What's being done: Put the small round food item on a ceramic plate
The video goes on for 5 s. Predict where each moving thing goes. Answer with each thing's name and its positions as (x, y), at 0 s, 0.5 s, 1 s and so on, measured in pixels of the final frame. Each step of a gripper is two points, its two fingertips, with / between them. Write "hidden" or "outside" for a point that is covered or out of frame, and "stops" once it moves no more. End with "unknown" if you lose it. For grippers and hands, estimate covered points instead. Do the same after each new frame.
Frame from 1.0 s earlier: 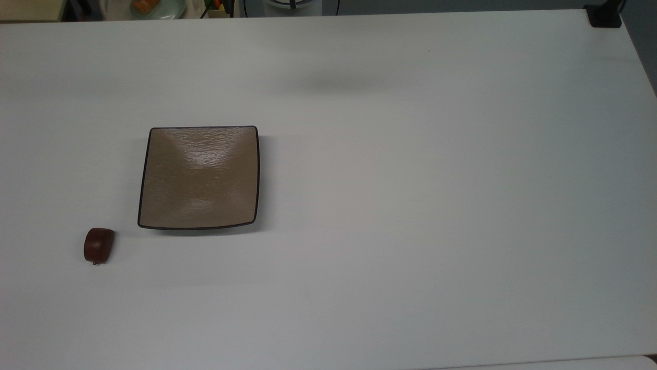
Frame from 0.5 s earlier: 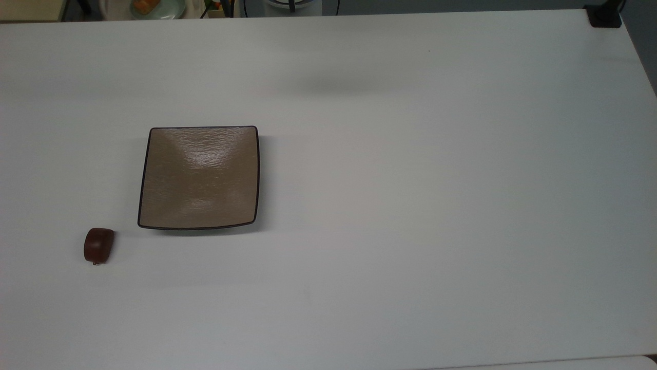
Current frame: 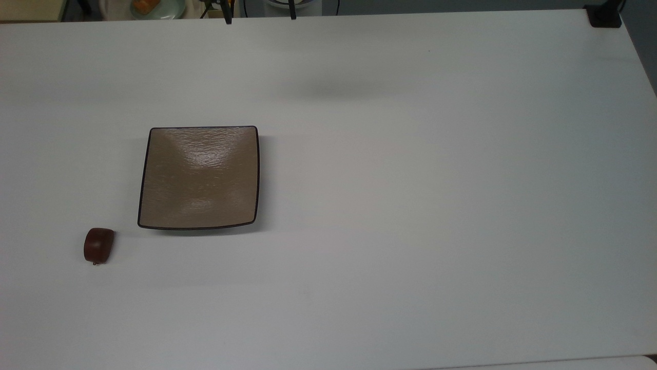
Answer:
gripper: (231, 22)/(289, 17) (216, 29)/(274, 27) (192, 31)/(249, 31) (186, 44)/(242, 46) (137, 84)/(191, 90) (90, 130)/(141, 142) (54, 175)/(101, 192) (56, 212)/(102, 227) (63, 228)/(108, 241) (79, 242)/(111, 252) (87, 249)/(97, 252)

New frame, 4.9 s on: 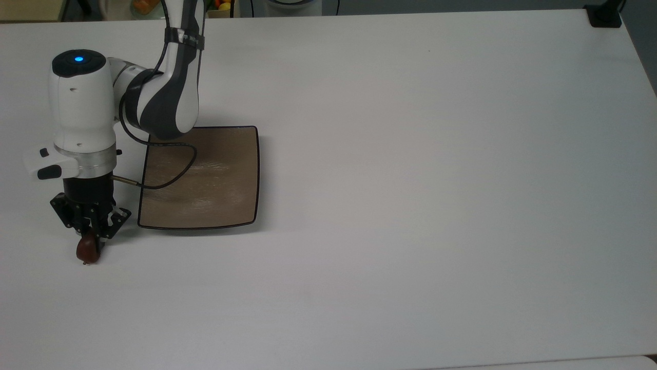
small reddish-brown food item: (89, 247) (61, 221) (73, 178) (143, 146) (188, 162) (194, 180) stops
gripper: (88, 249)/(98, 252) (52, 235)/(62, 238) (59, 169)/(70, 172) (140, 147)/(153, 148) (185, 163)/(198, 163) (191, 186)/(204, 186) (176, 184)/(217, 184) (159, 139)/(210, 138) (171, 18)/(228, 14) outside (235, 30)/(292, 26)

